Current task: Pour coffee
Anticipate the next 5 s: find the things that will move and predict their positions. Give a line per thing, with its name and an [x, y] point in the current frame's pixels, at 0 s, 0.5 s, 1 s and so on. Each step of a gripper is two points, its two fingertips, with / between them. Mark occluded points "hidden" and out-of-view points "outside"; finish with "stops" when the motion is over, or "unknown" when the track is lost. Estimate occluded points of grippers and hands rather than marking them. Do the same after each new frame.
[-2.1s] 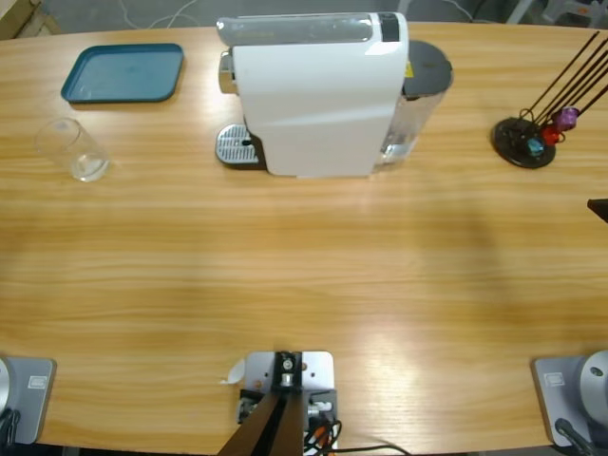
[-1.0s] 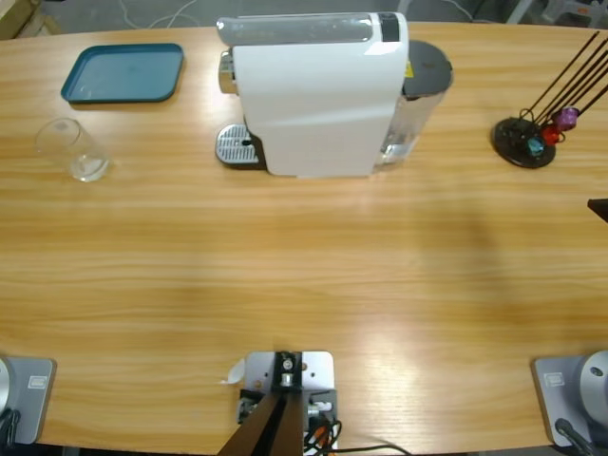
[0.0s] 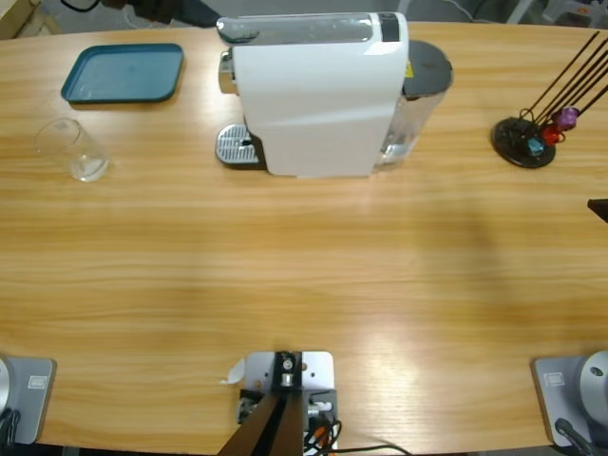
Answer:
silver coffee machine lever: [295, 29] [295, 29] [295, 29] [325, 18] [360, 9] [367, 11] stops
robot's left gripper: [202, 2]/outside [204, 31]/[217, 12] [209, 6]/[209, 6] outside outside [62, 64]/[103, 128] [43, 113]/[82, 187] [56, 113]/[96, 184] [60, 122]/[100, 190] stops
robot's right gripper: outside outside outside outside outside [601, 113]/outside [561, 134]/outside [552, 128]/[596, 133] [558, 123]/[598, 128] [556, 127]/[587, 131] [563, 130]/[578, 132]

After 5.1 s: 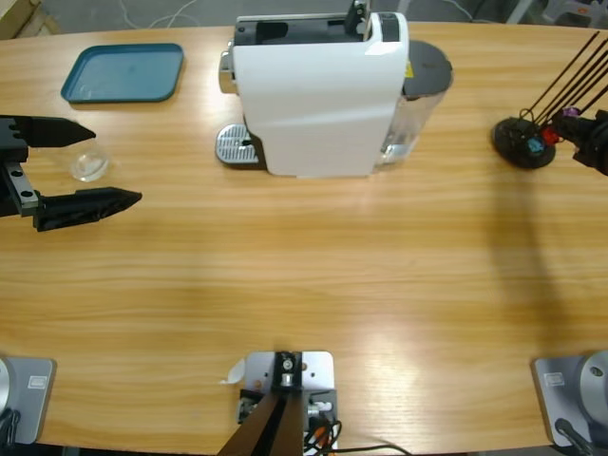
purple coffee capsule: [565, 119] [570, 112] [576, 106] hidden hidden hidden [227, 15] [236, 22] [255, 12] [263, 16] hidden
robot's left gripper: [60, 126]/[101, 190] [61, 132]/[101, 196] [59, 136]/[99, 198] [50, 137]/[90, 198] [52, 138]/[92, 199] [31, 131]/[71, 194] [8, 149]/[45, 217] outside/[36, 212] [2, 163]/[39, 229] [1, 163]/[39, 229] outside/[32, 228]
robot's right gripper: [564, 129]/[577, 131] [572, 130]/[572, 130] [578, 121]/[578, 121] outside outside [465, 41]/[465, 41] [264, 14]/[264, 14] [271, 17]/[271, 17] [280, 20]/[280, 20] [270, 52]/outside [237, 4]/[237, 4]

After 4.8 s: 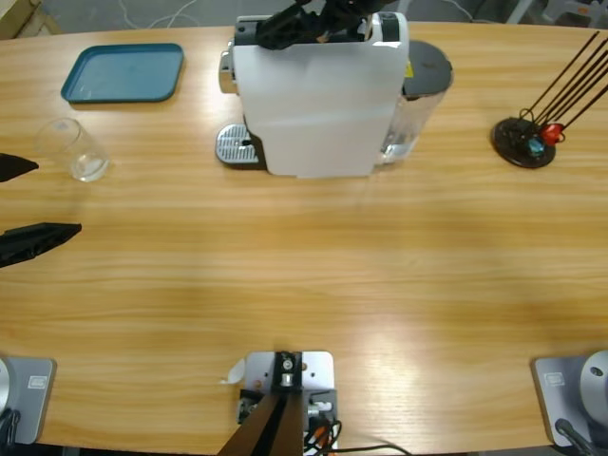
silver coffee machine lever: [367, 11] hidden [369, 11] [364, 11] [356, 10] [340, 12] [320, 15] [300, 19] [292, 23] [293, 26] [295, 29]
robot's left gripper: outside/[33, 228] outside/[30, 224] outside/[25, 217] outside/[21, 217] outside/[12, 215] outside/[8, 220] outside/[7, 218] outside stops
robot's right gripper: [275, 34]/[289, 6] [357, 41]/[357, 41] outside outside outside outside outside [240, 11]/[240, 11] [242, 29]/[242, 29] [252, 43]/[252, 43] [244, 27]/[315, 18]

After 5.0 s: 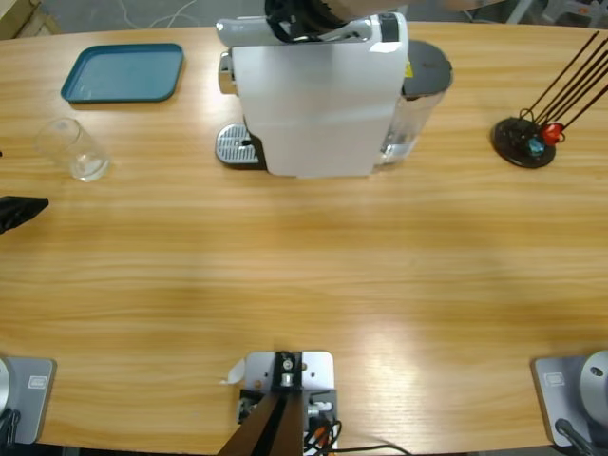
clear drinking glass: [73, 150] [73, 150] [73, 150] [73, 150] [73, 150] [76, 149] [87, 145] [132, 127] [183, 120] [203, 123] [223, 121]
robot's left gripper: outside outside outside/[26, 137] [18, 122]/[75, 121] [37, 130]/[91, 128] [57, 137]/[93, 134] [64, 138]/[86, 136] [123, 110]/[139, 124] [181, 96]/[190, 117] [203, 100]/[211, 122] [224, 96]/[232, 118]
robot's right gripper: [244, 27]/[315, 18] [269, 58]/outside [344, 199]/[399, 130] [337, 202]/[393, 136] [317, 203]/[372, 142] [317, 206]/[372, 145] [319, 210]/[373, 151] [366, 222]/[416, 151] [412, 236]/[457, 159] [422, 240]/[468, 164] [425, 233]/[472, 161]

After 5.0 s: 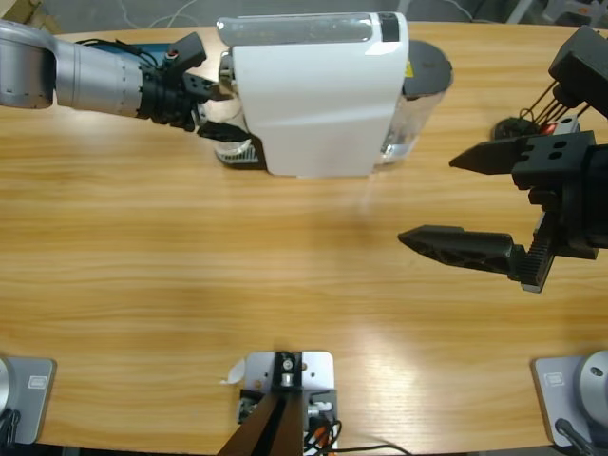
robot's left gripper: [224, 96]/[232, 118] [222, 89]/[238, 134] [221, 89]/[238, 134] [174, 70]/[196, 118] [67, 133]/[94, 191] [48, 165]/[75, 223] [52, 167]/[79, 224] stops
robot's right gripper: [425, 233]/[472, 161] [425, 234]/[473, 162] [425, 233]/[473, 162] [425, 231]/[473, 160] [472, 76]/[477, 69] outside outside outside [394, 14]/[394, 14] [393, 14]/[393, 14] [368, 18]/outside

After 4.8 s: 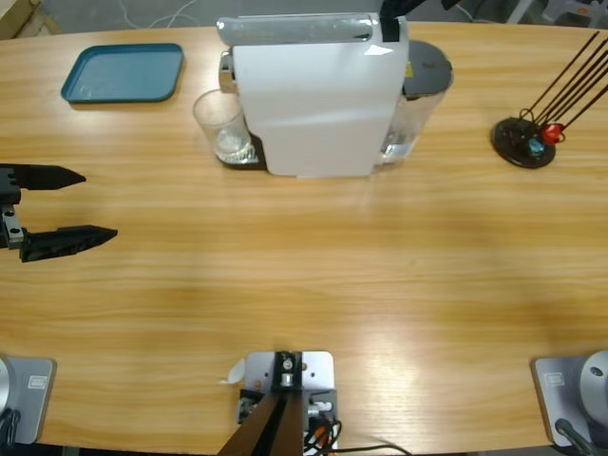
robot's left gripper: [55, 172]/[81, 229] [56, 169]/[83, 226] [56, 171]/[83, 228] [56, 171]/[83, 227] [52, 169]/[79, 225] [50, 158]/[78, 213] [69, 142]/[99, 192] [72, 144]/[101, 195] stops
robot's right gripper: [379, 28]/[406, 12] outside outside outside [424, 111]/[479, 60] [473, 189]/[519, 129] [469, 189]/[515, 129] [463, 195]/[508, 136] stops

